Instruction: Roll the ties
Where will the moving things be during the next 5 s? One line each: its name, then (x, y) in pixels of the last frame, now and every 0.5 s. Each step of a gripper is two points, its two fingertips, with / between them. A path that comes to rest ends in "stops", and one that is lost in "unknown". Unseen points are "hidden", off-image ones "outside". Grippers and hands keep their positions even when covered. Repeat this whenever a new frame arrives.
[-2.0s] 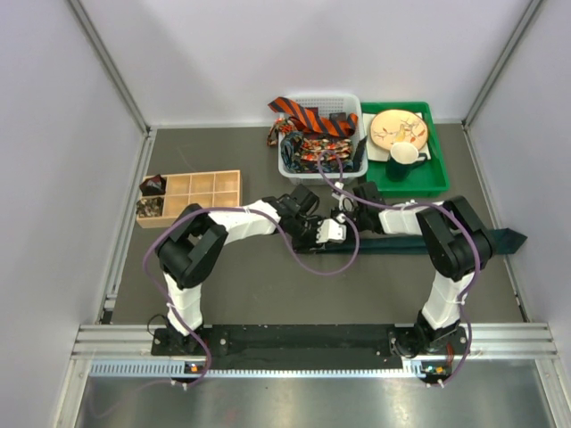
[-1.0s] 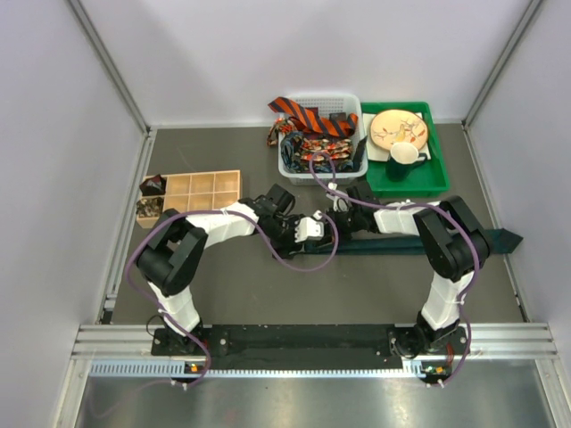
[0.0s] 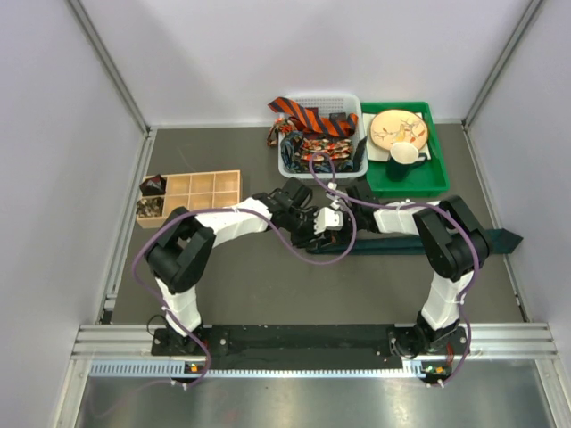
robot's left gripper: (316, 239)/(317, 248) (318, 242)/(318, 252) (316, 246)/(316, 253) (317, 246)/(316, 253) (317, 247)/(316, 254) (313, 242)/(312, 260) (316, 235)/(316, 256) (322, 246)/(321, 254) (316, 246)/(313, 262) (295, 237)/(298, 257) (308, 240)/(308, 257)

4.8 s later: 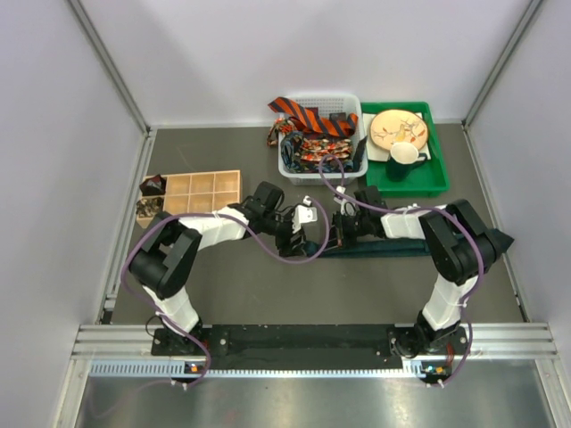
robot's left gripper: (305, 235)/(306, 254) (309, 243)/(309, 258) (317, 247)/(317, 255) (321, 246)/(321, 254) (321, 246)/(321, 254) (320, 247)/(320, 254) (320, 247)/(320, 254) (320, 247)/(320, 255) (320, 247)/(320, 255) (314, 238)/(317, 260) (322, 233)/(324, 256)
robot's right gripper: (321, 249)/(321, 249) (321, 249)/(321, 249) (321, 250)/(321, 250) (321, 249)/(321, 249) (321, 249)/(321, 249) (322, 248)/(323, 248) (326, 246)/(328, 247) (322, 245)/(324, 246) (323, 246)/(323, 246) (329, 248)/(329, 248) (332, 248)/(332, 248)

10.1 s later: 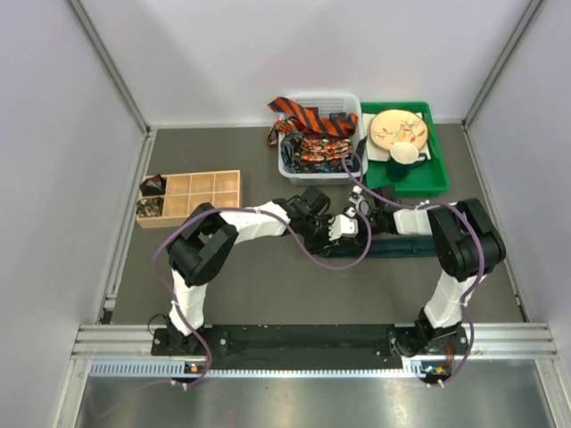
robot's left gripper: (327, 246)/(327, 255) (327, 246)/(327, 255) (313, 231)/(318, 256) (321, 233)/(325, 259) (331, 238)/(333, 255) (335, 243)/(335, 259) (336, 245)/(336, 256) (326, 244)/(326, 262) stops
robot's right gripper: (325, 245)/(332, 249) (327, 248)/(327, 248) (331, 250)/(331, 250) (333, 249)/(333, 249) (335, 250)/(335, 250) stops

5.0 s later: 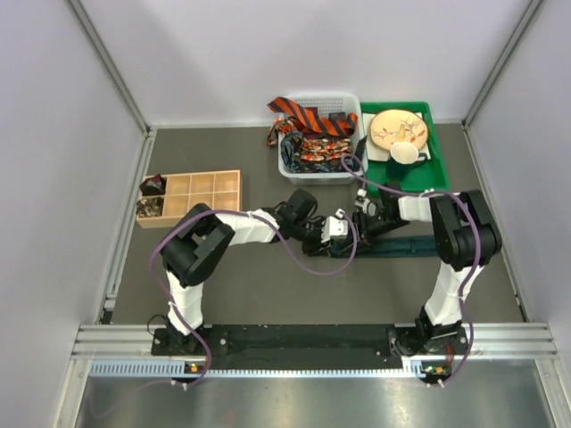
robot's left gripper: (329, 245)/(329, 255) (328, 245)/(328, 254) (327, 245)/(328, 254) (327, 244)/(328, 255) (327, 234)/(330, 255) (339, 245)/(339, 253) (332, 242)/(333, 250) (330, 242)/(331, 251) (331, 243)/(332, 252) (326, 235)/(329, 255) (334, 238)/(336, 252)
robot's right gripper: (340, 251)/(344, 253) (340, 242)/(346, 246) (334, 244)/(339, 248) (335, 248)/(335, 248) (337, 249)/(337, 249) (339, 249)/(339, 249) (343, 243)/(346, 246) (332, 241)/(337, 245) (332, 243)/(332, 243) (333, 244)/(333, 244) (339, 243)/(339, 243)

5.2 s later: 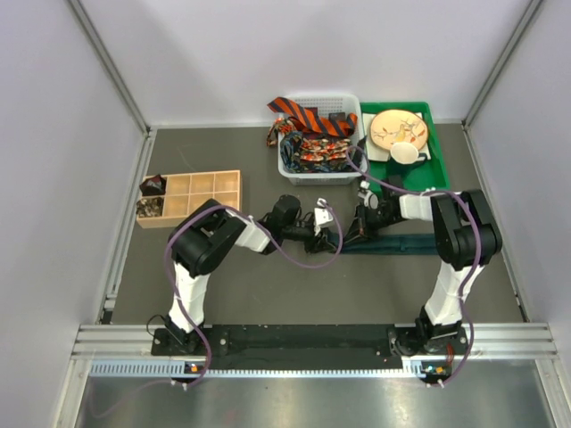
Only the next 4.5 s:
robot's left gripper: (336, 242)/(337, 248) (335, 241)/(336, 248) (334, 242)/(335, 249) (326, 233)/(330, 257) (338, 236)/(340, 256) (343, 241)/(344, 249) (333, 241)/(334, 250) (334, 241)/(335, 250) (328, 230)/(331, 255) (346, 237)/(347, 254)
robot's right gripper: (343, 243)/(343, 243) (347, 239)/(353, 243) (338, 242)/(342, 245) (342, 245)/(342, 245) (346, 246)/(346, 246) (348, 246)/(348, 246) (347, 238)/(354, 244) (340, 242)/(342, 243) (345, 244)/(345, 244) (349, 245)/(349, 245)

